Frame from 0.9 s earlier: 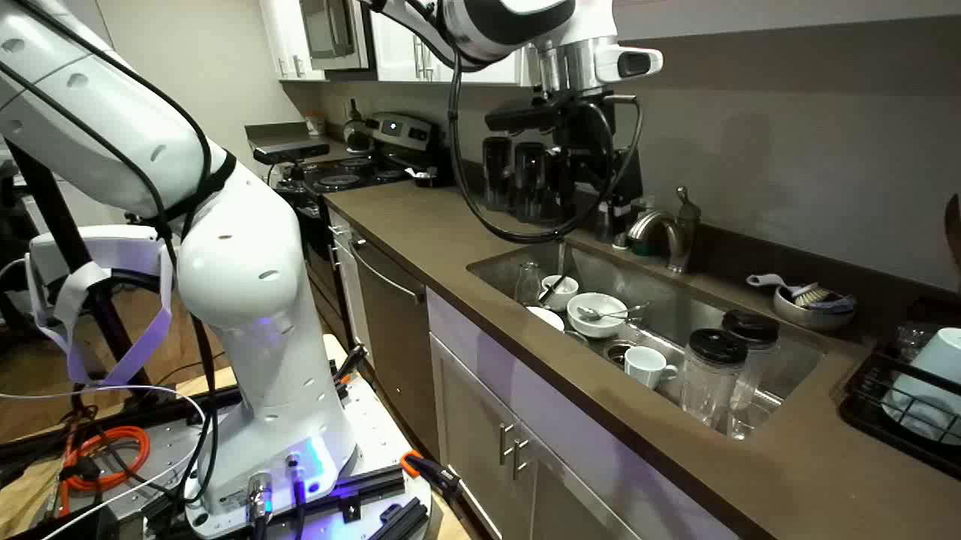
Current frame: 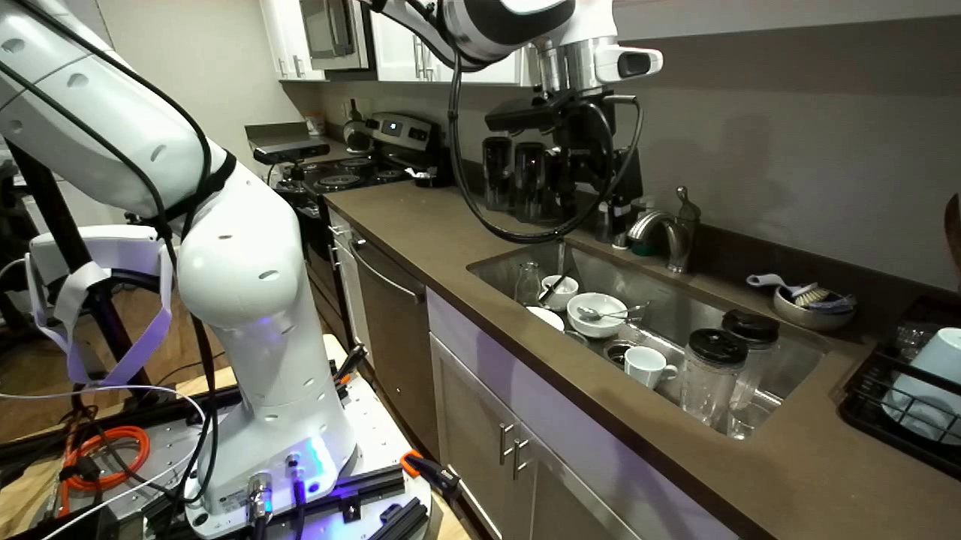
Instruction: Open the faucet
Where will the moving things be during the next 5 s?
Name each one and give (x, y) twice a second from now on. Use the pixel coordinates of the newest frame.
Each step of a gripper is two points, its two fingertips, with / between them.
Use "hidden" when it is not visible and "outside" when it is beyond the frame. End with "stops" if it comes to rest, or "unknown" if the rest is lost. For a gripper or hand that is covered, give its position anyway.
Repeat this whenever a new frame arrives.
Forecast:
gripper: (617, 234)/(573, 223) (604, 228)/(563, 220) (593, 189)/(556, 187) (634, 159)/(599, 153) (641, 164)/(608, 154) (645, 152)/(612, 141) (640, 163)/(609, 152) (662, 162)/(637, 156) (650, 172)/(643, 170) (661, 183)/(660, 183) (664, 188)/(663, 188)

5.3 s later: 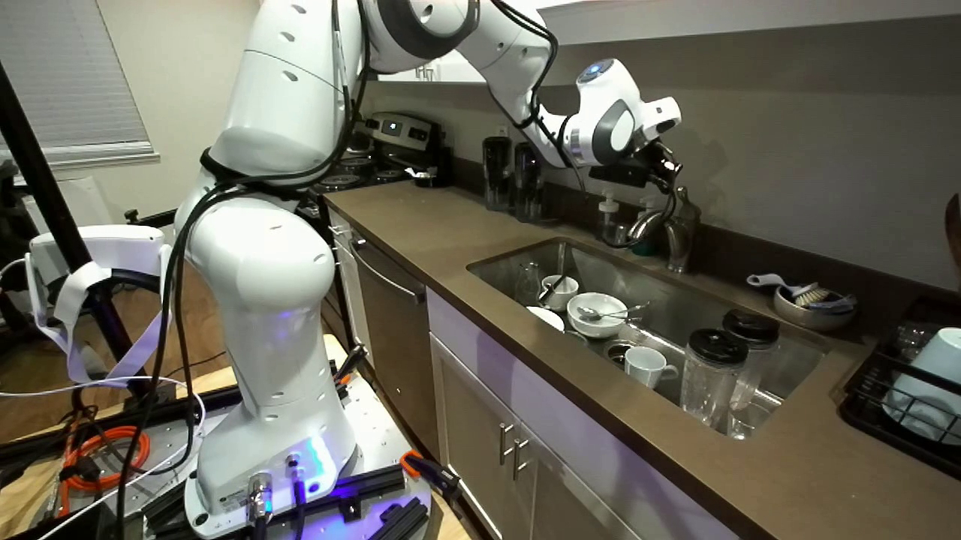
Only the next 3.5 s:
gripper: (668, 191)/(667, 191) (679, 195)/(678, 194) (681, 201)/(679, 200) (688, 182)/(687, 182) (688, 159)/(687, 159) (693, 162)/(692, 161) (701, 166)/(700, 166) (706, 165)/(705, 164)

